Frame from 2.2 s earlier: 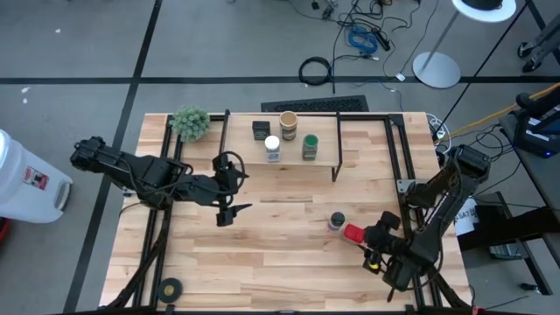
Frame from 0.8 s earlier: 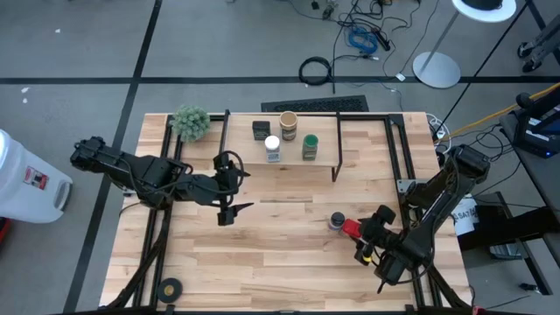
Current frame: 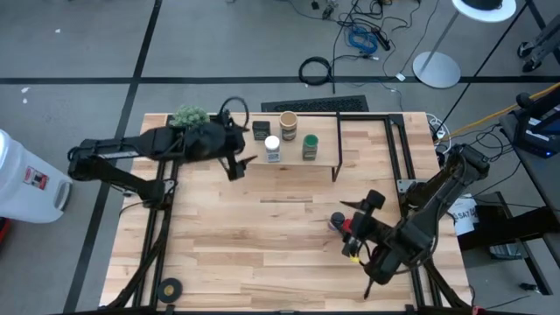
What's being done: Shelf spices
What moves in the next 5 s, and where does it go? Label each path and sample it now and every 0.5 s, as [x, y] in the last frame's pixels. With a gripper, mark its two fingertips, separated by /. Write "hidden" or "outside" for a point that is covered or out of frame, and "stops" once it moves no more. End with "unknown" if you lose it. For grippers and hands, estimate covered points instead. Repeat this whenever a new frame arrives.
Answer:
black spice tin: [261, 130] [261, 130] [261, 130] [261, 130] [261, 130] [261, 130] [261, 130] [260, 129] [254, 129] [241, 135] [226, 157]
robot's left gripper: [250, 129]/[257, 154] [248, 112]/[251, 136] [257, 114]/[259, 136] [257, 113]/[259, 134] [259, 115]/[259, 136] [261, 120]/[261, 138] [261, 122]/[261, 135] [258, 122]/[258, 130] [254, 123]/[255, 132] [238, 125]/[238, 134] [222, 149]/[222, 158]
robot's right gripper: [331, 218]/[340, 201] [328, 212]/[336, 196] [326, 206]/[335, 190] stops

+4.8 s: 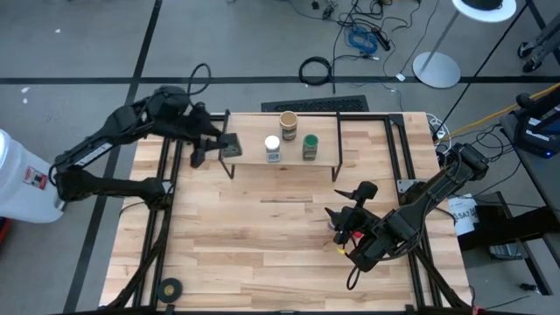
black spice tin: [230, 145] [225, 173] [225, 199] [221, 211] [226, 220] [231, 219] [234, 219] [233, 221] [232, 218] [231, 215] [230, 220]
robot's left gripper: [227, 138]/[227, 147] [218, 164]/[216, 174] [224, 189]/[222, 198] [220, 204]/[221, 213] [225, 214]/[227, 224] [228, 212]/[231, 221] [231, 214]/[233, 223] [231, 217]/[233, 225] [230, 214]/[233, 222] [228, 211]/[231, 219] [227, 216]/[230, 225]

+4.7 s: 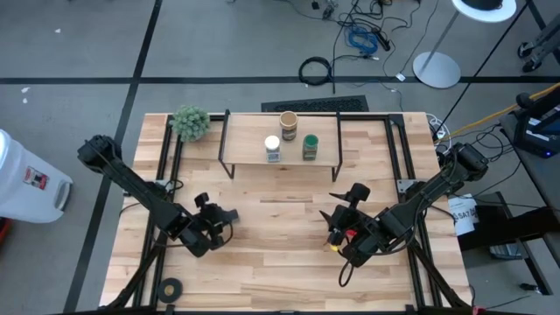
robot's left gripper: [227, 214]/[230, 222] [228, 218]/[230, 226] [228, 217]/[231, 228] [228, 216]/[231, 229] [232, 214]/[235, 227] [238, 201]/[242, 215] stops
robot's right gripper: [321, 210]/[329, 194] [321, 211]/[329, 195] [321, 211]/[329, 195] [321, 211]/[329, 195] [314, 215]/[321, 198] [298, 184]/[303, 167] [306, 158]/[308, 140] [312, 147]/[313, 127] [305, 149]/[306, 130] [310, 151]/[311, 133] [309, 153]/[309, 136]

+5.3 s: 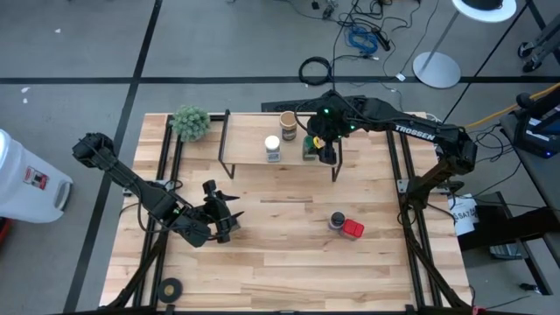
green-lidded spice jar: [310, 147] [309, 146] [301, 162] [291, 183] [281, 200] [272, 207] [270, 208] [270, 207] [269, 207] [270, 211] [270, 215]
robot's left gripper: [240, 198]/[244, 212] [240, 198]/[244, 212] [242, 191]/[247, 205] [248, 192]/[255, 210] [251, 192]/[258, 214] [259, 194]/[266, 217] [263, 195]/[271, 220] [265, 193]/[274, 216] [268, 199]/[272, 214] [268, 202]/[272, 215] [268, 213]/[270, 227]
robot's right gripper: [310, 153]/[310, 137] [310, 150]/[310, 140] [306, 158]/[306, 148] [294, 182]/[292, 171] [285, 207]/[281, 194] [273, 214]/[271, 202] [272, 212]/[270, 200] [272, 212]/[270, 200] [272, 212]/[270, 199] [272, 213]/[269, 198] [286, 201]/[283, 178]

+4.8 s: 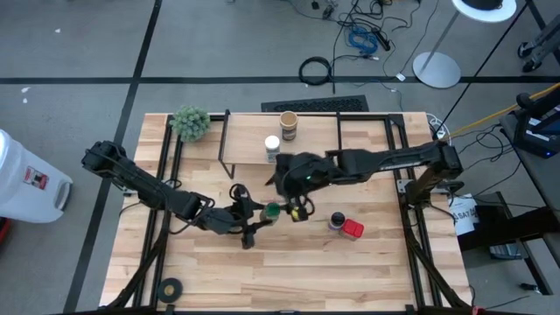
robot's left gripper: [269, 209]/[272, 222] [267, 215]/[269, 229] [269, 214]/[271, 228] [276, 215]/[279, 229] stops
robot's right gripper: [271, 207]/[267, 185] [305, 221]/[303, 197] [297, 236]/[296, 215] [295, 233]/[291, 211] [293, 230]/[290, 208] [288, 233]/[285, 210] [279, 236]/[275, 213] [278, 231]/[276, 217] stops

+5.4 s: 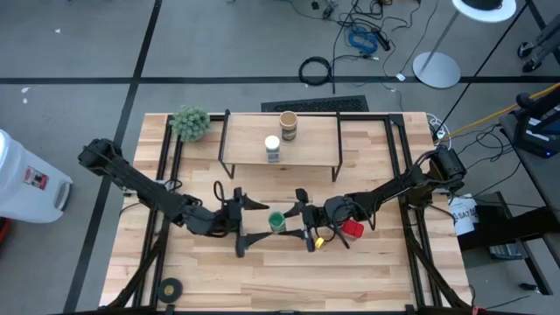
green-lidded spice jar: [277, 222] [277, 222] [277, 222] [277, 221] [277, 221] [277, 221] [276, 221] [276, 221] [272, 224] [263, 223] [254, 222]
robot's left gripper: [270, 208]/[272, 234] [269, 205]/[271, 231] [275, 207]/[278, 232] [277, 204]/[280, 226] [276, 210]/[277, 225] [275, 211]/[277, 225] [275, 211]/[277, 225] [275, 213]/[276, 226] [271, 217]/[272, 231] [263, 220]/[265, 233] [255, 216]/[258, 228]

